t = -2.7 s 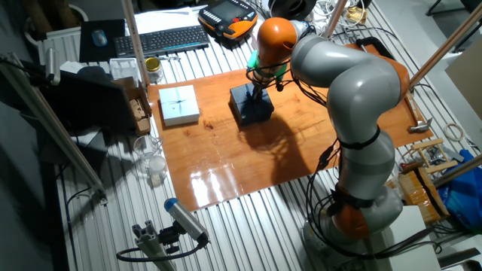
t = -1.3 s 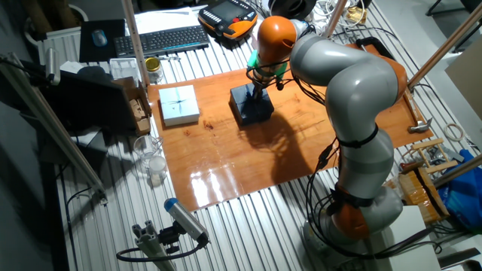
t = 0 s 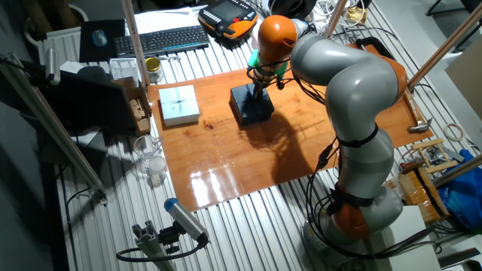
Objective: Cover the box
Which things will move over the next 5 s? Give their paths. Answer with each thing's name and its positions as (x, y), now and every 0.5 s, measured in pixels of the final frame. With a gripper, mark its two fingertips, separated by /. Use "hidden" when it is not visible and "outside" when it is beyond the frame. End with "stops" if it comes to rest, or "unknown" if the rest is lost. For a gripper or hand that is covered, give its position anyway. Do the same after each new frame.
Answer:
gripper: (254, 98)/(254, 98) (254, 98)/(254, 98) (254, 98)/(254, 98) (254, 98)/(254, 98) (255, 96)/(253, 100) (255, 96)/(254, 100) (258, 96)/(258, 96) (261, 95)/(261, 95) (263, 93)/(263, 93) (267, 93)/(267, 93) (270, 92)/(270, 92)

